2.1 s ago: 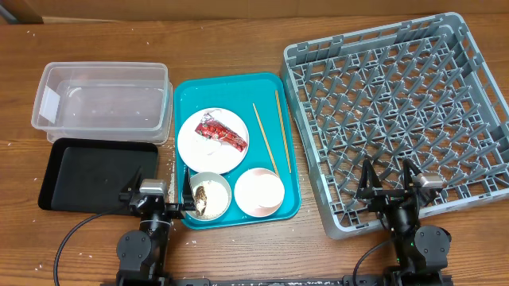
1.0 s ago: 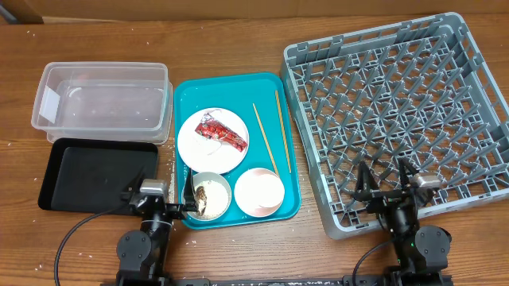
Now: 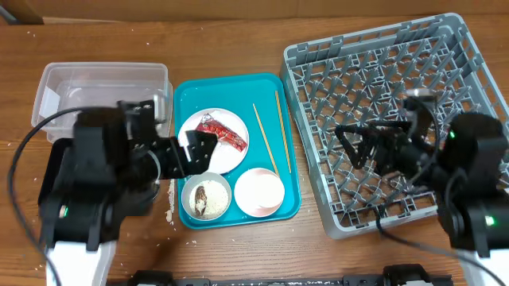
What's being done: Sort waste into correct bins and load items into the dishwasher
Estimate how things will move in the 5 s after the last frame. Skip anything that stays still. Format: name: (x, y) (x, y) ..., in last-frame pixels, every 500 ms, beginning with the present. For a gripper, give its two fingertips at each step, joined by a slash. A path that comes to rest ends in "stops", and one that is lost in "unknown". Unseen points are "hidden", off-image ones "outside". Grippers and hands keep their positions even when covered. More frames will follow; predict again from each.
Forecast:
white cup: (268, 190) (270, 185) (259, 156) (244, 142) (274, 129) (310, 145) (335, 175) (340, 181) stops
pink bowl: (259, 192) (259, 192) (270, 188) stops
grey bowl: (207, 196) (207, 196) (207, 196) (207, 196) (207, 196) (207, 196) (207, 196) (205, 197) (201, 199) (172, 177) (146, 160)
brown food scrap: (200, 199) (200, 199) (200, 199) (200, 199) (200, 199) (200, 199) (200, 199) (199, 201) (196, 203) (166, 182) (137, 176)
white rice: (209, 199) (209, 199) (209, 199) (209, 199) (209, 199) (209, 199) (209, 199) (207, 200) (204, 201) (173, 180) (146, 172)
robot's left gripper: (176, 144)/(214, 139) (245, 175)/(265, 178) (244, 158)/(244, 158) (230, 139)/(230, 138) (212, 146)/(234, 132) (182, 144)/(215, 129) (189, 150)/(223, 138) (202, 183)/(230, 176) (224, 192)/(224, 192) (197, 160)/(197, 160) (137, 145)/(137, 145)
robot's right gripper: (338, 130)/(369, 123) (327, 132)/(354, 134) (327, 133)/(354, 135) (258, 148)/(271, 123) (259, 150)/(271, 137) (338, 175)/(364, 179) (324, 175)/(366, 181) (310, 118)/(352, 126) (309, 122)/(352, 130) stops

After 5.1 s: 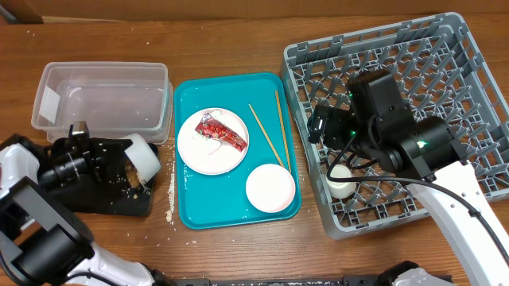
grey bowl: (142, 156) (131, 150) (143, 151) (167, 169) (192, 189) (203, 201) stops
red wrapper: (220, 133) (220, 133) (220, 133) (220, 133) (220, 133) (220, 133) (222, 137) (225, 129) (229, 128) (230, 131) (207, 125)
brown food scrap: (132, 176) (100, 189) (97, 189) (97, 189) (97, 189) (97, 189) (97, 189) (97, 189) (97, 189) (97, 189) hidden
white rice: (141, 171) (128, 185) stops
robot's left gripper: (131, 142)/(131, 141) (117, 138)/(116, 138) (126, 138)/(126, 137) (234, 141)/(234, 141) (215, 177)/(216, 177) (213, 183)/(240, 176) (198, 131)/(228, 124) (216, 116)/(216, 116) (213, 115)/(213, 115) (205, 116)/(234, 109) (203, 108)/(203, 108)

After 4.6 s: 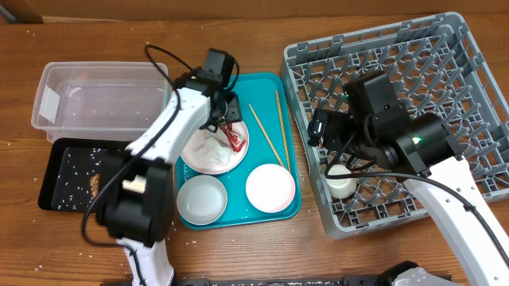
red wrapper: (230, 132) (201, 123) (173, 115) (145, 106) (142, 106) (139, 105) stops
crumpled white napkin: (215, 149) hidden hidden hidden hidden hidden (152, 118) stops
robot's left gripper: (213, 119)/(233, 115) (176, 92)/(176, 92) (159, 114)/(179, 104) (202, 155)/(220, 149) (178, 99)/(178, 99) (123, 121)/(156, 105) (115, 160)/(170, 152) (127, 121)/(183, 129) (153, 160)/(198, 171) (168, 166)/(208, 176) (168, 166)/(208, 176)
robot's right gripper: (310, 129)/(353, 137) (311, 130)/(353, 138) (311, 130)/(353, 138) (311, 130)/(353, 138) (311, 131)/(353, 139) (311, 131)/(354, 139) (311, 131)/(354, 139) (311, 131)/(354, 139) (311, 131)/(354, 139) (311, 131)/(354, 139) (271, 148)/(304, 146)

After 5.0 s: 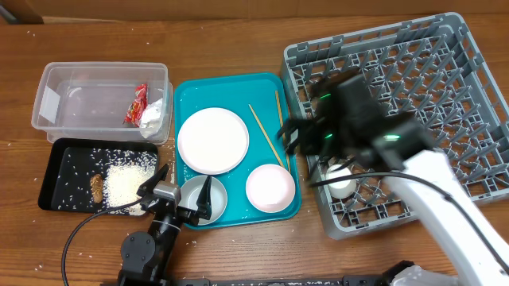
pink bowl: (270, 188) (270, 188) (270, 188) (260, 179) hidden hidden hidden (366, 82) (370, 84) (366, 96) (349, 114)
robot's right gripper: (271, 148)/(304, 146) (257, 189)/(275, 174) (260, 163)/(275, 146) (279, 178)/(281, 176) (296, 106)/(296, 106) (409, 72)/(410, 72) (399, 90)/(399, 90) (365, 91)/(365, 91) (397, 89)/(397, 89) (368, 102)/(373, 100) (304, 115)/(323, 113)

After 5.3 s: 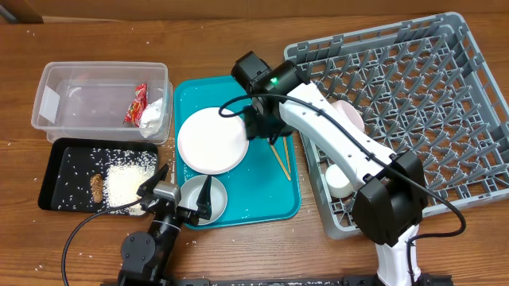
grey bowl: (202, 199) (203, 200) (229, 172) (331, 107) (423, 80) (413, 90) (414, 84) (416, 91) hidden hidden hidden
pale pink plate: (213, 141) (213, 141) (213, 136) (213, 130) stops
robot's right gripper: (249, 137)/(269, 134) (213, 196)/(231, 192) (240, 190)/(240, 190) (354, 107)/(355, 107) (450, 102)/(450, 102) (415, 104)/(416, 104) (425, 96)/(425, 96) (421, 105)/(422, 105) (389, 107)/(389, 107) (395, 128)/(400, 128) (362, 116)/(381, 117)

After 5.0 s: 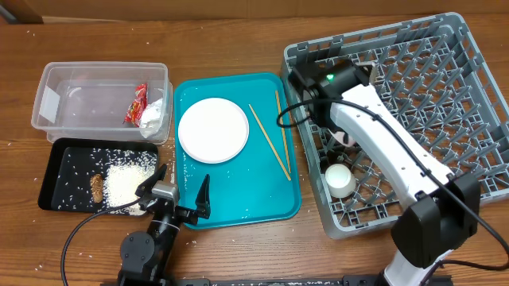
pale pink plate: (213, 130) (213, 130) (212, 142) (254, 88) (321, 43) (349, 46) (335, 67) (335, 68) (335, 68) (335, 68) hidden
wooden chopstick: (270, 142) (270, 142) (270, 142) (270, 142) (270, 142) (270, 142) (270, 142) (270, 142) (268, 136) (285, 108) (313, 79)
robot's right gripper: (362, 116)/(381, 117) (236, 118)/(256, 117) (246, 150)/(247, 150) (287, 100)/(288, 100) (366, 45)/(366, 45) (367, 52)/(369, 52) (280, 90)/(304, 79) (254, 146)/(270, 137) (274, 158)/(274, 158) (297, 86)/(297, 86) (309, 92)/(325, 86)

